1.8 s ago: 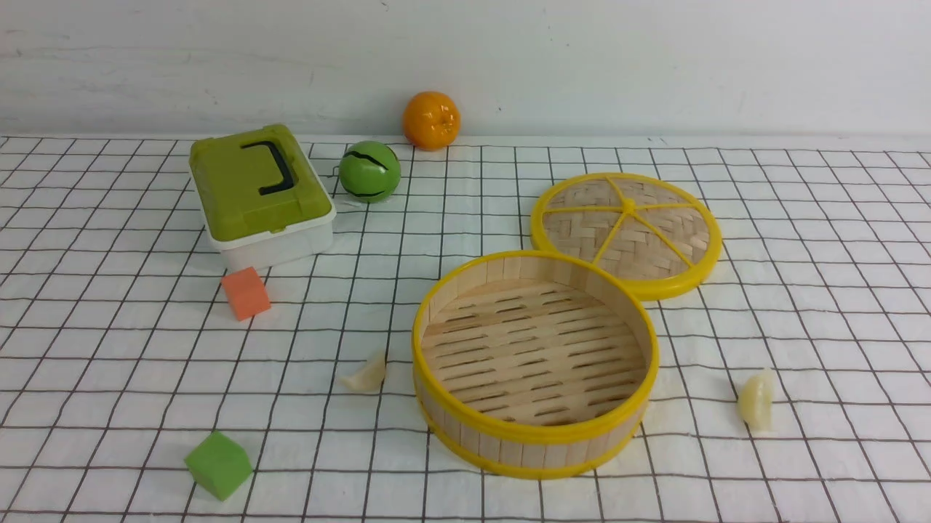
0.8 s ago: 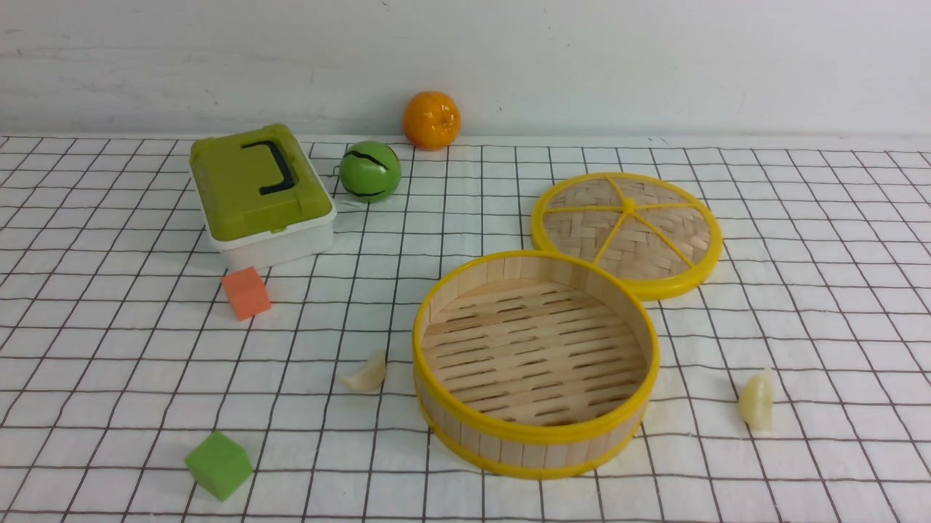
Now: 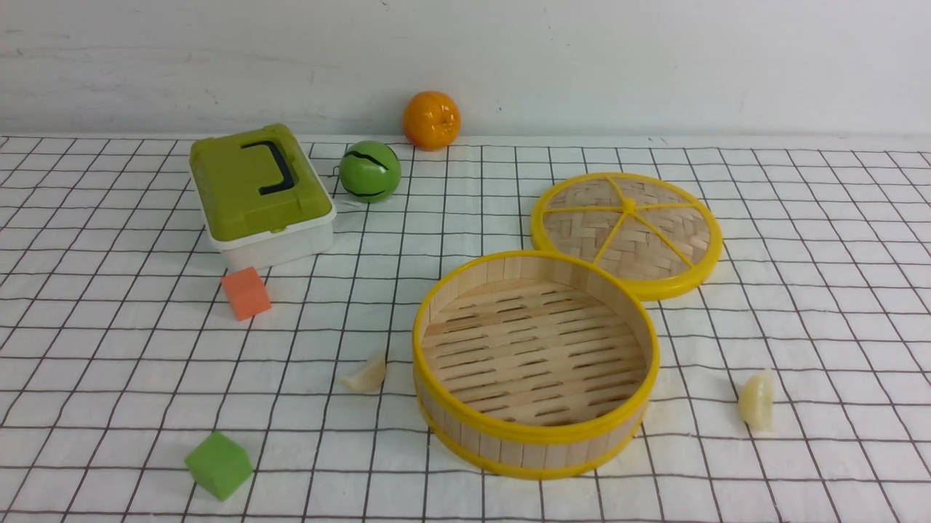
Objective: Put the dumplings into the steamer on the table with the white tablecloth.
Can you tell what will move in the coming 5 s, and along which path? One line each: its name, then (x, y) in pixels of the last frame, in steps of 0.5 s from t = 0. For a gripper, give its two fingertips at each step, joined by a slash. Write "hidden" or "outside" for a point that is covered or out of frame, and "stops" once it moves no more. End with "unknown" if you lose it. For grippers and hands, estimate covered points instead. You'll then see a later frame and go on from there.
white dumpling: (365, 375) (365, 375) (365, 375) (365, 375) (365, 375) (365, 375) hidden (444, 295) (479, 317) (508, 330) (511, 328)
robot's left gripper: outside outside/(49, 514) (3, 488)/(5, 464) outside (220, 346)/(242, 348) (314, 338)/(359, 356) (341, 375)/(377, 389) (358, 302)/(386, 312) (458, 318)/(488, 325) (487, 333)/(527, 342) (412, 167)/(468, 182)
robot's right gripper: outside outside outside outside (909, 418)/(910, 418) outside outside outside (929, 398)/outside outside outside

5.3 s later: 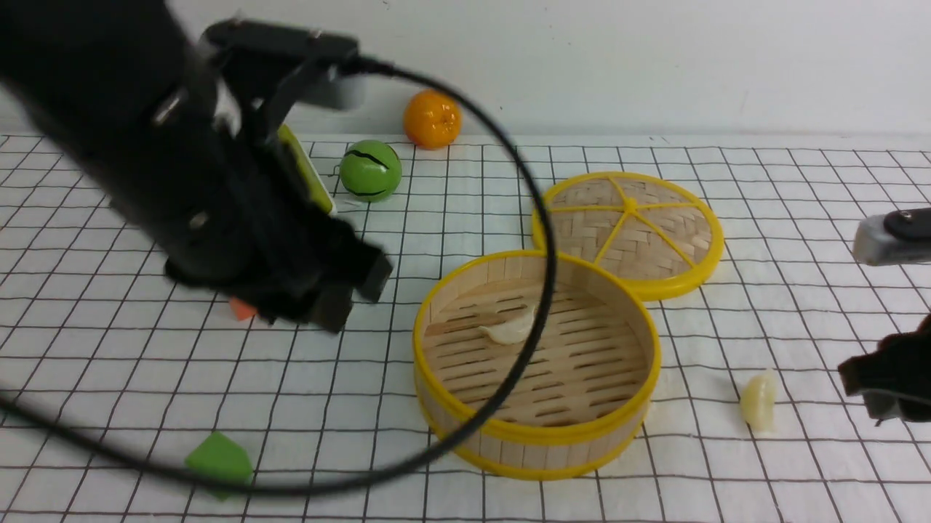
pale yellow dumpling: (756, 401) (757, 402) (751, 384) (713, 301) (664, 316) (614, 331) (575, 343) stops
robot's left gripper: (278, 295)/(333, 313) (199, 444)/(256, 463) (188, 430)/(244, 451) (80, 438)/(141, 462) outside outside stops
robot's right gripper: (869, 402)/(911, 398) (734, 385)/(789, 387) (735, 405)/(767, 405) (644, 276)/(675, 266) (552, 354)/(579, 343) (574, 285)/(613, 270) (762, 230)/(762, 230) (885, 330)/(886, 330) (884, 314)/(884, 314) outside outside

